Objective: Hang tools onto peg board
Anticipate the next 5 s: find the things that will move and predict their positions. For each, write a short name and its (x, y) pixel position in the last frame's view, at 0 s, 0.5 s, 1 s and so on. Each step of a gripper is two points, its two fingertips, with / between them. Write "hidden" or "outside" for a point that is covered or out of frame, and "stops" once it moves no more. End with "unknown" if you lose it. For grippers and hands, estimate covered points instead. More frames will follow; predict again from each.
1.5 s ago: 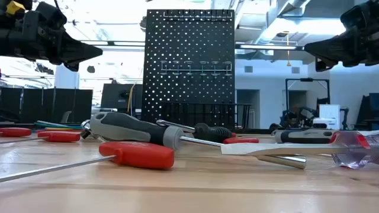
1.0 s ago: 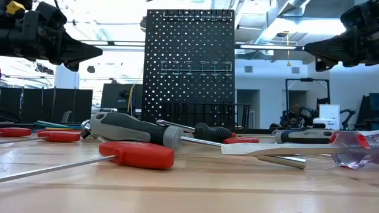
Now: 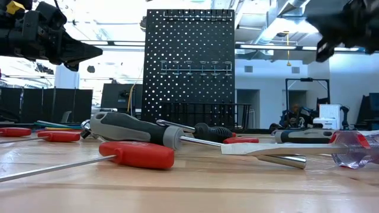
blue clear-handled screwdriver: hidden hidden hidden hidden hidden (300, 134) (301, 135) (297, 131) (292, 133) (288, 134) (284, 131)
right gripper: (305, 18)/(308, 21) (320, 56)/(324, 58) (336, 95)/(341, 94) (347, 120)/(353, 119) (354, 126)/(359, 125) (360, 132)/(366, 132) (365, 136)/(371, 136) (362, 134)/(369, 134) (346, 135)/(354, 135) (324, 135)/(333, 135) (307, 133)/(314, 133)

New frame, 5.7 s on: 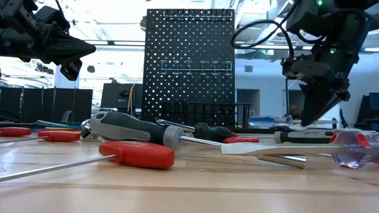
blue clear-handled screwdriver: (283, 122) (281, 133) (278, 134) (273, 125) (274, 118) (288, 132) (285, 128) (257, 86) (230, 44) (223, 12) (226, 4)
left gripper: (96, 47)/(95, 50) (96, 47)/(95, 50) (95, 47)/(94, 50) (92, 45)/(91, 48) (89, 43)/(87, 46) stops
right gripper: (301, 125)/(305, 126) (299, 133)/(304, 133) (291, 134)/(297, 134) (285, 128)/(292, 129) (285, 122)/(291, 124) (307, 134)/(314, 134) (302, 130)/(309, 130) (270, 91)/(275, 92) (237, 53)/(241, 55) (224, 19)/(228, 21) (223, 10)/(229, 12)

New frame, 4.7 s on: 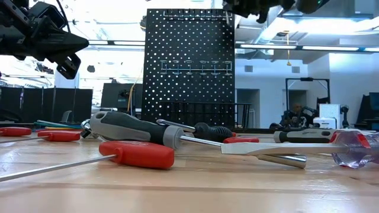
blue clear-handled screwdriver: (226, 2) (226, 5) (226, 6) (223, 12) (223, 13) (218, 12) stops
right gripper: (223, 7)/(229, 8) (223, 13)/(229, 14) (223, 14)/(229, 16) (222, 20)/(228, 22) (224, 25)/(229, 26) (235, 25)/(241, 26) (231, 13)/(237, 15) (227, 20)/(233, 21) (226, 20)/(232, 20) (227, 17)/(233, 18) (228, 14)/(235, 18)

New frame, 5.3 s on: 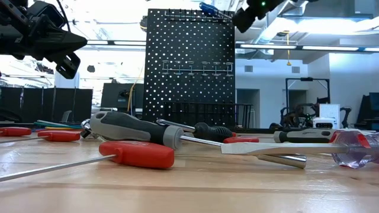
red clear-handled flathead screwdriver: (340, 149) (340, 149) (340, 149) (340, 149) (340, 149) (340, 149) (340, 149) (340, 149) (328, 149) (312, 146) (297, 115)
red T-handle hex key: (114, 157) (114, 157) (114, 157) (114, 157) (114, 157) (114, 157) (114, 157) (114, 157) (114, 157) (114, 157) (128, 161)
grey and black nut driver: (175, 138) (175, 138) (175, 138) (175, 138) (175, 138) (175, 138) (175, 138) (175, 138) (175, 138) (165, 135) (158, 134)
left gripper: (86, 40)/(85, 44) (86, 40)/(85, 44) (86, 40)/(85, 44) (86, 40)/(85, 44) (86, 40)/(85, 44) (85, 41)/(84, 44) (86, 43)/(85, 46) (87, 45)/(86, 48) (90, 43)/(88, 46) (100, 53)/(84, 64) (134, 62)/(118, 74)
right gripper: (232, 19)/(236, 21) (228, 16)/(234, 20) (224, 12)/(229, 20) (220, 11)/(225, 25) (216, 17)/(222, 37) (224, 29)/(229, 48) (253, 47)/(257, 57) (281, 65)/(286, 65) (343, 120)/(360, 122) (335, 143)/(363, 157) (312, 120)/(334, 130)

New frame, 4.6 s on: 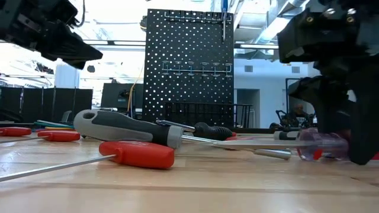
red clear-handled flathead screwdriver: (309, 145) (294, 108) (280, 71) (272, 57) (269, 57) (262, 57) (245, 70) (224, 88) hidden hidden hidden
red T-handle hex key: (114, 157) (131, 161) (149, 165) (156, 167) stops
grey and black nut driver: (162, 135) (157, 133) (151, 132) stops
black ribbed-handle socket driver: (200, 130) (196, 131) (192, 131) stops
left gripper: (102, 55)/(83, 68) (142, 64)/(127, 75) (181, 72)/(171, 82) (197, 65)/(189, 74) (199, 56)/(191, 64) (201, 62)/(196, 67) (192, 74)/(188, 79) (180, 88)/(177, 92) outside outside outside
right gripper: (329, 146)/(359, 163) (308, 114)/(327, 121) (287, 82)/(295, 80) (276, 70)/(279, 63) (271, 70)/(271, 62) (263, 69)/(262, 61) (265, 67)/(263, 61) (269, 64)/(266, 62) (247, 43)/(244, 37) outside outside

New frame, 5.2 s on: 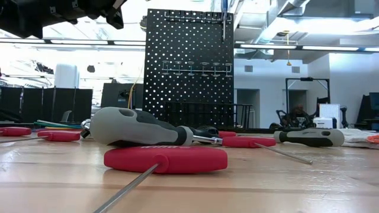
red clear-handled flathead screwdriver: hidden hidden (186, 2) (188, 7) (192, 11) (195, 12) (196, 7) (194, 4) hidden hidden hidden
left gripper: outside outside (153, 30)/(151, 33) (180, 41)/(178, 46) (188, 45)/(186, 49) (189, 48)/(187, 52) (190, 40)/(188, 44) (191, 34)/(189, 38) outside outside outside

